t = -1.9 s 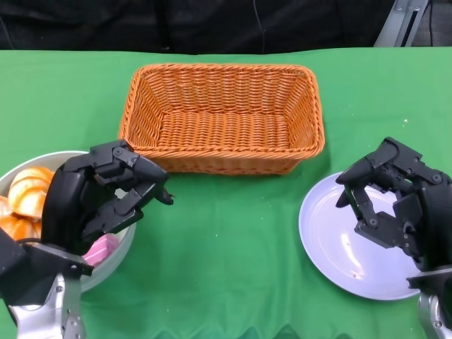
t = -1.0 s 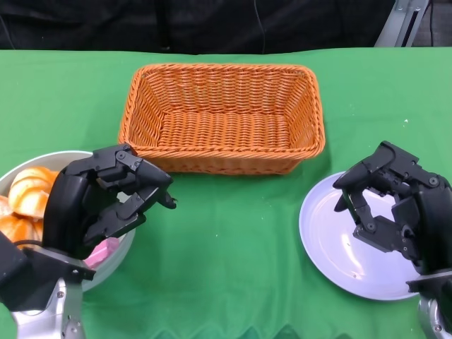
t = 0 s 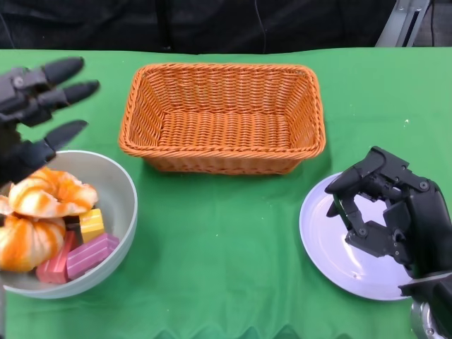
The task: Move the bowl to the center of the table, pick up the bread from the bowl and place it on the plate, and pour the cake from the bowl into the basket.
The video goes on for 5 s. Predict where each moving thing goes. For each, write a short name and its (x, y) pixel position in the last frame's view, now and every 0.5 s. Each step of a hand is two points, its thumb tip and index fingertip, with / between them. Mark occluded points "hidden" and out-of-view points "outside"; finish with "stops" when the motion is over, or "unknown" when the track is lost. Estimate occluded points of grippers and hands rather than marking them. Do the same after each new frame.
grey-green bowl: (57, 225) (57, 225) (57, 225) (57, 225) (57, 225) (62, 226) (88, 235) (113, 242) (132, 246) (153, 248) (191, 249)
orange-striped croissant: (52, 193) (52, 193) (52, 193) (52, 193) (53, 193) (64, 197) (93, 203) (117, 208) (136, 212) (154, 214) (187, 215)
orange-striped croissant: (23, 239) (23, 239) (23, 239) (23, 239) (23, 239) (28, 240) (53, 248) (76, 254) (94, 258) (114, 258) (151, 260)
purple-pink cake slice: (93, 257) (93, 257) (93, 257) (93, 257) (93, 257) (98, 259) (126, 269) (149, 277) (167, 283) (186, 285) (223, 284)
coral-red cake slice: (56, 260) (56, 260) (56, 260) (56, 260) (56, 260) (61, 262) (89, 271) (111, 277) (128, 281) (147, 283) (183, 285)
yellow cake slice: (91, 226) (91, 226) (91, 226) (91, 226) (92, 226) (100, 227) (128, 237) (151, 245) (169, 249) (188, 251) (222, 252)
chocolate cake slice: (68, 226) (68, 226) (68, 226) (68, 226) (68, 226) (76, 227) (104, 234) (127, 242) (145, 247) (163, 248) (197, 249)
left robot hand: (86, 124)/(83, 62) outside outside outside (16, 159)/(3, 137) (39, 173)/(19, 136) (66, 181)/(49, 143) (91, 183)/(71, 146) (109, 182)/(85, 149) (126, 182)/(101, 150) (159, 189)/(138, 159)
right robot hand: (335, 196)/(326, 190) (335, 198)/(324, 193) (334, 200)/(323, 195) (333, 202)/(322, 197) (332, 203)/(321, 198) stops

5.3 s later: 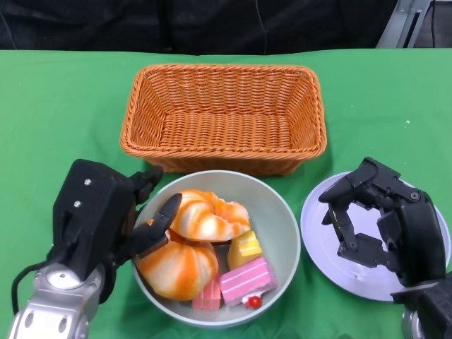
grey-green bowl: (216, 249) (222, 249) (226, 249) (226, 249) (226, 249) (226, 249) (226, 249) (226, 249) (227, 245) (227, 239) (224, 241)
orange-striped croissant: (208, 216) (215, 216) (218, 215) (218, 215) (218, 215) (218, 215) (218, 215) (218, 215) (217, 211) (215, 203) (212, 206)
orange-striped croissant: (176, 261) (182, 260) (186, 260) (186, 260) (186, 260) (186, 260) (186, 260) (186, 260) (186, 254) (186, 245) (185, 252)
purple-pink cake slice: (248, 282) (254, 283) (258, 283) (258, 283) (258, 283) (258, 283) (258, 283) (258, 283) (258, 280) (257, 274) (255, 275)
coral-red cake slice: (208, 285) (213, 285) (217, 285) (217, 285) (217, 285) (217, 285) (217, 285) (217, 285) (217, 282) stops
yellow cake slice: (244, 251) (251, 252) (254, 252) (254, 252) (254, 252) (254, 252) (254, 252) (254, 252) (254, 248) (254, 241) (252, 242)
chocolate cake slice: (218, 248) (224, 248) (227, 248) (227, 248) (227, 248) (227, 248) (227, 248) (227, 248) hidden hidden hidden
left robot hand: (179, 194)/(161, 168) (177, 187)/(159, 152) (162, 174)/(147, 129) (133, 167)/(128, 128) (114, 179)/(124, 167) (109, 178)/(117, 169) (114, 181)/(121, 172) (123, 185)/(131, 176) (129, 188)/(137, 180) (131, 191)/(139, 183) (132, 193)/(139, 185)
right robot hand: (330, 205)/(319, 199) (330, 206)/(319, 200) (329, 203)/(320, 195) (318, 208)/(310, 180) (295, 233)/(285, 167) (263, 250)/(251, 172) (236, 248)/(224, 172) (226, 250)/(212, 181) (222, 248)/(207, 185) (219, 242)/(207, 181) (214, 236)/(202, 185)

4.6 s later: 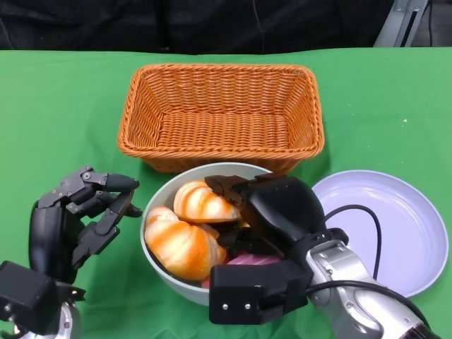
orange-striped croissant: (214, 203) (212, 207) (208, 206) (207, 186) (228, 162) (312, 185) (371, 197) (371, 201) (360, 215) (351, 218) (353, 222)
orange-striped croissant: (185, 244) (185, 254) (184, 262) stops
left robot hand: (132, 191)/(139, 184) (132, 193)/(139, 186) (132, 196)/(139, 188) (131, 195)/(138, 186) (126, 196)/(133, 187) (123, 196)/(130, 188) (120, 196)/(127, 188) (120, 197)/(127, 189) stops
right robot hand: (217, 240)/(205, 179) (213, 235)/(201, 186) (206, 229)/(197, 188) (218, 206)/(205, 168) (249, 187)/(237, 143) (329, 209)/(321, 170) (384, 219)/(379, 185) (384, 220)/(375, 189) (376, 240)/(362, 205) (358, 265)/(351, 204) (339, 265)/(343, 186)

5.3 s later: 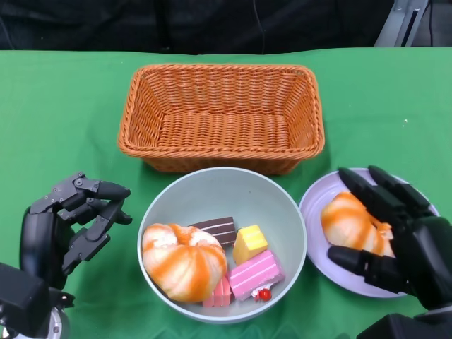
orange-striped croissant: (184, 262) (184, 262) (184, 262) (184, 262) (183, 261) (181, 262) (177, 261) (180, 256) (195, 235) (211, 217) (231, 204)
purple-pink cake slice: (256, 276) (256, 276) (256, 276) (255, 276) (252, 278) (249, 278) (248, 283) (251, 295) (235, 293) (225, 292) (225, 292)
coral-red cake slice: (218, 283) (218, 283) (218, 283) (217, 283) (214, 285) (212, 286) (209, 291) (210, 305) (198, 285) (191, 273) (191, 273)
yellow cake slice: (250, 245) (250, 245) (250, 245) (250, 245) hidden hidden hidden hidden hidden (242, 263) (242, 263)
chocolate cake slice: (214, 234) (214, 234) (214, 234) (214, 234) (211, 234) (209, 235) (204, 237) hidden hidden hidden (221, 242)
left robot hand: (123, 200)/(131, 192) (124, 199)/(132, 192) (129, 197)/(137, 190) (128, 197)/(136, 190) (113, 188)/(119, 181) (110, 186)/(117, 178) (110, 186)/(117, 179) (110, 187)/(117, 180) (112, 191)/(118, 184) (113, 194)/(118, 188) (112, 195)/(118, 189)
right robot hand: (328, 252)/(339, 170) (260, 272)/(243, 193) (225, 295)/(194, 225) (214, 309)/(180, 245) (212, 302)/(179, 239) (208, 300)/(181, 240) (198, 293)/(173, 241) (206, 285)/(179, 240) (221, 266)/(193, 219) (237, 252)/(211, 201) (253, 242)/(233, 188)

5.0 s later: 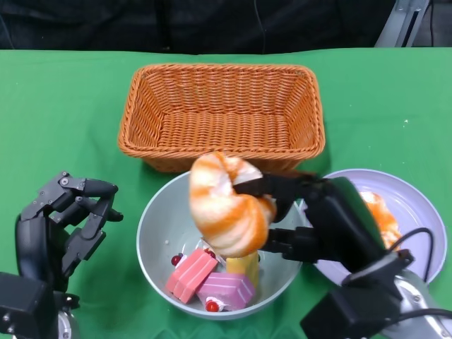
orange-striped croissant: (231, 204) (322, 185) (398, 188) (393, 199) (389, 210) (385, 221) (379, 218) (373, 214) (370, 216) (369, 221) (369, 225)
right robot hand: (253, 242)/(233, 188) (339, 232)/(326, 169) (403, 232)/(404, 178) (402, 240)/(399, 188) (401, 248)/(393, 199) (400, 256)/(388, 209) (389, 252)/(384, 199) (379, 249)/(379, 190) (374, 231)/(374, 181) (373, 202)/(368, 174) (365, 185)/(358, 174)

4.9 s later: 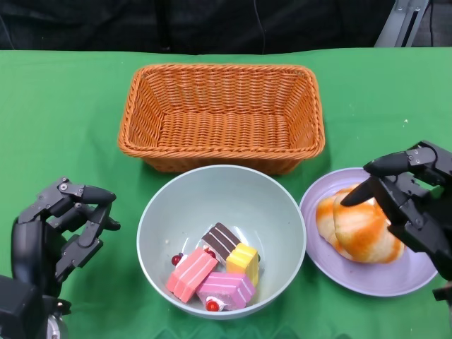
grey-green bowl: (221, 242) (221, 242) (221, 242) (221, 242) (221, 242) (222, 242) (222, 242) (222, 242) (227, 238) (229, 237) (234, 230)
purple-pink cake slice: (225, 292) (225, 292) (225, 292) (225, 292) (225, 291) (226, 291) (226, 291) (226, 291) (230, 287) (231, 286) (239, 275)
coral-red cake slice: (191, 273) (191, 273) (191, 273) (191, 273) (192, 273) (192, 273) (192, 273) (192, 273) (197, 268) (198, 267) (206, 261)
yellow cake slice: (242, 263) (242, 263) (242, 263) (242, 263) (242, 263) (243, 263) (243, 263) (243, 263) (247, 260) (249, 259) (255, 249)
chocolate cake slice: (221, 242) (221, 242) (221, 242) (221, 242) (221, 242) (222, 242) (222, 242) (222, 242) (227, 239) (227, 238) (230, 235)
left robot hand: (109, 203)/(116, 196) (119, 206)/(128, 193) (122, 239)/(139, 188) (136, 276)/(171, 217) (146, 292)/(191, 247) (150, 291)/(194, 261) (154, 291)/(196, 275) (155, 299)/(195, 284) (164, 293)/(198, 282) (169, 295)/(195, 289) (179, 285)/(196, 275)
right robot hand: (371, 179)/(364, 167) (341, 206)/(336, 199) (340, 205)/(335, 199) (342, 198)/(332, 196) (342, 197)/(329, 197) (338, 202)/(326, 201) (334, 206)/(322, 205) (331, 207)/(319, 205) (329, 210)/(316, 207) stops

